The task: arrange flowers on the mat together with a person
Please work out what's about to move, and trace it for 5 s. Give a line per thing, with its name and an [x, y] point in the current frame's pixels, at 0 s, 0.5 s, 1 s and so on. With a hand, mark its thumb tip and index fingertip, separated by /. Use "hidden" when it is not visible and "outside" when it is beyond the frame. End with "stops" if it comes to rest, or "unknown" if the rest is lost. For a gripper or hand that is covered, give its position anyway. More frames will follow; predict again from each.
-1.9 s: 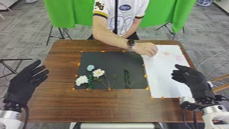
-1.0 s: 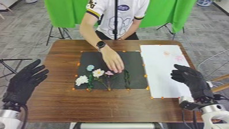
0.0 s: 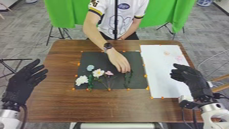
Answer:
pale pink flower: [179, 58] hidden hidden hidden hidden hidden hidden hidden [137, 52] [130, 59] [126, 64]
right robot hand: [174, 64]/[171, 71] [173, 63]/[171, 69] [172, 61]/[171, 66] [171, 60]/[172, 64] [175, 58]/[175, 57] [178, 57]/[179, 51] [178, 58]/[180, 54] [178, 58]/[179, 53] [146, 54]/[145, 48] [131, 60]/[129, 54] [128, 65]/[125, 59]
human hand on the left: [120, 71]/[124, 72] [108, 60]/[109, 61] [97, 49]/[95, 50] [88, 39]/[83, 41] stops

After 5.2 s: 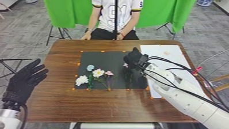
peach flower: [167, 53] [167, 53] [167, 53] hidden [167, 53] [167, 53] [167, 53] [157, 61] [137, 75] stops
left robot hand: [40, 60]/[45, 66] [39, 61]/[44, 66] [39, 61]/[44, 66] [36, 61]/[41, 67] [35, 62]/[40, 68] [41, 62]/[47, 67] stops
right robot hand: [128, 66]/[125, 60] [129, 65]/[125, 58] [131, 63]/[127, 54] [139, 50]/[143, 54] [182, 62]/[178, 68] [175, 64]/[172, 71] [175, 64]/[172, 70] [173, 65]/[170, 71] [170, 65]/[167, 71] [165, 64]/[163, 70] [164, 64]/[162, 71]
human hand on the left: [89, 39]/[84, 41] [89, 39]/[84, 41] [89, 39]/[84, 41] [89, 39]/[84, 41] [94, 40]/[88, 42] [101, 36]/[97, 40] [132, 40]/[132, 44] [154, 61]/[156, 65] [128, 67]/[132, 69] [106, 34]/[108, 36] [98, 31]/[97, 33]

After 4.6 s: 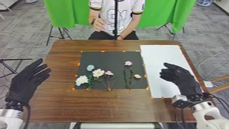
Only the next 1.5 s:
human hand on the left: [101, 28]/[103, 30] [97, 32]/[96, 34] [92, 36]/[89, 39] [89, 39]/[85, 41]

